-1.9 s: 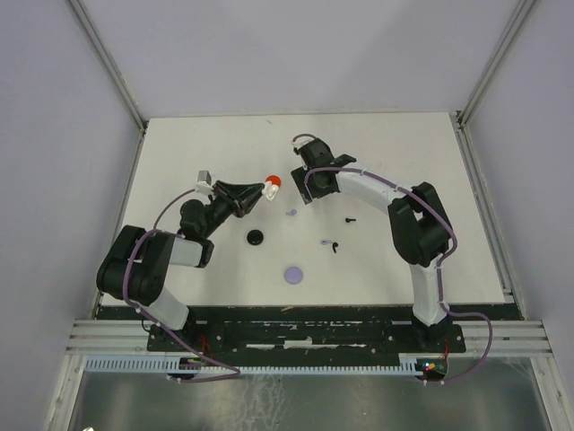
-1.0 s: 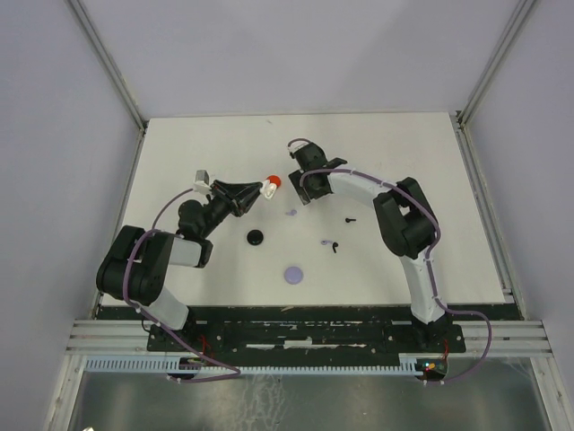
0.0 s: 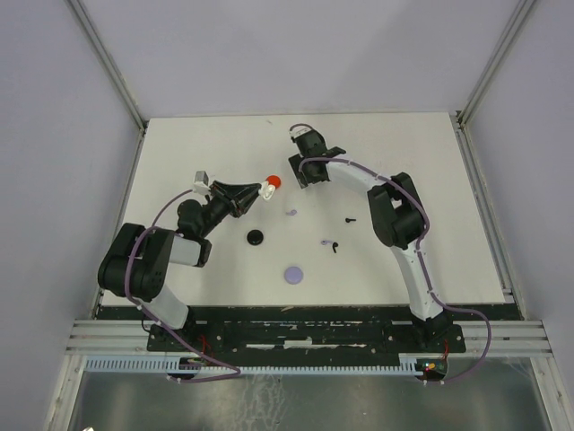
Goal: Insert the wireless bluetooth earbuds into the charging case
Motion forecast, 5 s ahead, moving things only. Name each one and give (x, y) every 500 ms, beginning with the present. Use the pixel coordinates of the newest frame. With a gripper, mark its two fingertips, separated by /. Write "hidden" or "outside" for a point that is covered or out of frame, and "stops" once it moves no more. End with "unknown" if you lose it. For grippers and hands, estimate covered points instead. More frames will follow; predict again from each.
white charging case: (266, 190) (266, 190) (266, 190) (266, 190) (267, 190) (274, 189) (281, 188) (289, 188) (291, 187) (291, 182) (291, 181)
white earbud: hidden hidden hidden hidden hidden hidden hidden (306, 164) (297, 167) (295, 173) (294, 174)
robot's left gripper: (260, 188)/(260, 185) (260, 188)/(259, 185) (260, 188)/(259, 185) (260, 188)/(259, 185) (260, 188)/(259, 185) (260, 188)/(259, 185) (264, 187)/(263, 184) (283, 183)/(282, 180) (286, 183)/(284, 179) (286, 178)/(285, 175) (287, 177)/(285, 173)
robot's right gripper: (307, 182)/(326, 172) (309, 179)/(328, 171) (311, 182)/(322, 177) (309, 181)/(319, 176) (310, 181)/(317, 178) (313, 178)/(313, 178) (314, 156)/(314, 156) (311, 163)/(311, 163) (300, 164)/(300, 164) (298, 172)/(298, 172) (297, 173)/(297, 173)

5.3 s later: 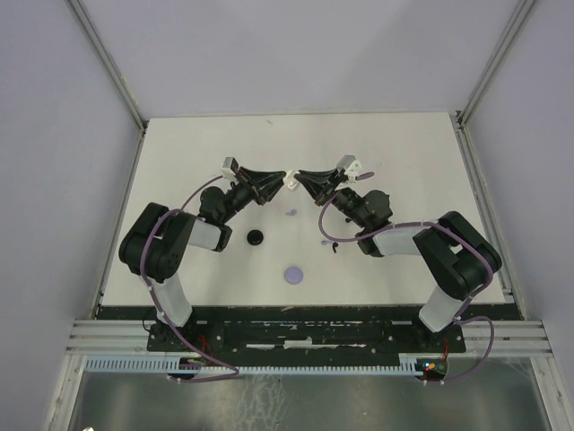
robot's right gripper: (297, 173)/(297, 173) (297, 174)/(297, 174) (297, 174)/(298, 173) (294, 178)/(303, 168) (309, 153)/(327, 144) (311, 195)/(332, 187) (302, 201)/(322, 193) (298, 193)/(319, 185) (299, 187)/(321, 180) (305, 207)/(326, 199) (288, 198)/(308, 188)

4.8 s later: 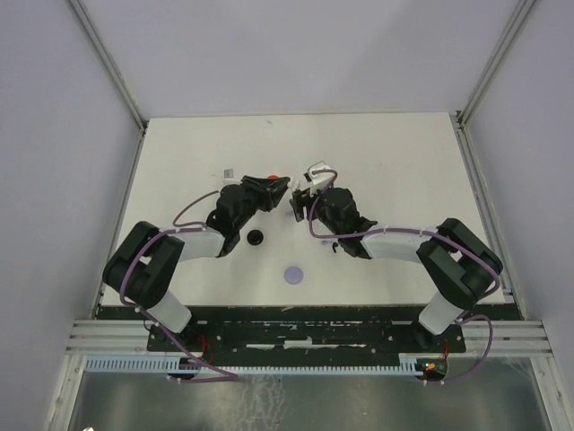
white charging case: (295, 185) (296, 185) (300, 186) (308, 186) (314, 186) (320, 186) stops
robot's left gripper: (288, 182)/(288, 179) (289, 184)/(289, 180) (292, 185)/(292, 181) (301, 188)/(301, 184) (312, 177)/(314, 174) (312, 185)/(314, 182) (312, 185)/(320, 176) (290, 174)/(300, 163) (237, 186)/(246, 173) (223, 197)/(232, 183) (219, 207)/(227, 193)
robot's right gripper: (291, 200)/(311, 189) (291, 192)/(312, 181) (301, 190)/(323, 179) (328, 190)/(354, 183) (346, 196)/(373, 191) (341, 204)/(367, 198) (316, 236)/(337, 225) (299, 254)/(318, 240) (267, 245)/(284, 230) (255, 247)/(272, 232) (252, 244)/(263, 233)

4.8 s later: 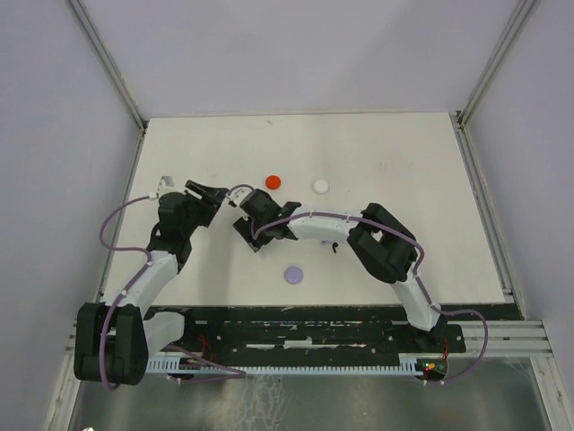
black charging case: hidden hidden (274, 215) (275, 220) (276, 223) (277, 222) (278, 217) (280, 206) stops
robot's left gripper: (219, 204)/(227, 190) (224, 213)/(232, 199) (246, 217)/(252, 205) (262, 213)/(266, 204) (276, 220)/(280, 214) (281, 222)/(284, 218) (281, 218)/(283, 215) (277, 198)/(278, 195) (281, 200)/(282, 197) (282, 201)/(283, 197) (278, 198)/(278, 194)
robot's right gripper: (251, 245)/(264, 232) (255, 244)/(265, 233) (273, 222)/(280, 210) (277, 233)/(281, 220) (277, 234)/(282, 220) (279, 233)/(283, 219) (281, 223)/(291, 203) (284, 212)/(303, 196) (285, 216)/(305, 201) (281, 215)/(298, 200) (301, 206)/(320, 201)

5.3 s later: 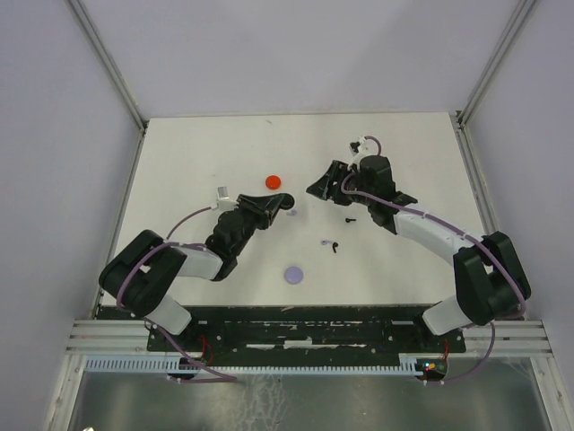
black charging case: (286, 201) (298, 192) (300, 190) (301, 189) (303, 190) (307, 192) stops
robot's left gripper: (282, 198)/(282, 195) (294, 189)/(294, 186) (296, 187)/(296, 183) (298, 185)/(298, 182) (298, 186)/(298, 179) (297, 186)/(297, 179) (304, 193)/(305, 187) stops
robot's right gripper: (308, 190)/(321, 193) (301, 183)/(307, 191) (302, 184)/(305, 190) (302, 186)/(304, 189) (303, 187)/(305, 190) (310, 189)/(312, 192) stops

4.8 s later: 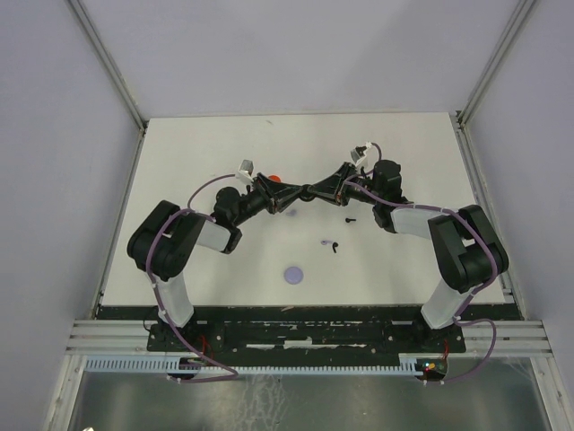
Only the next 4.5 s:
black charging case: (307, 193) (307, 193) (308, 195) (309, 197) (309, 195) (311, 197) (302, 194) (299, 195) stops
robot's left gripper: (302, 191)/(302, 187) (302, 191)/(302, 188) (302, 193)/(303, 190) (303, 196)/(303, 193) (304, 195)/(305, 192) (306, 194)/(306, 192) (296, 191)/(296, 188) (294, 193)/(294, 190) (292, 192)/(292, 190) (290, 193)/(290, 190)
robot's right gripper: (309, 190)/(311, 192) (309, 189)/(311, 192) (314, 184)/(326, 191) (316, 201)/(336, 201) (315, 203)/(336, 203) (315, 206)/(337, 206) (330, 216)/(349, 212) (332, 235)/(345, 231) (332, 246)/(344, 241) (330, 246)/(341, 242)

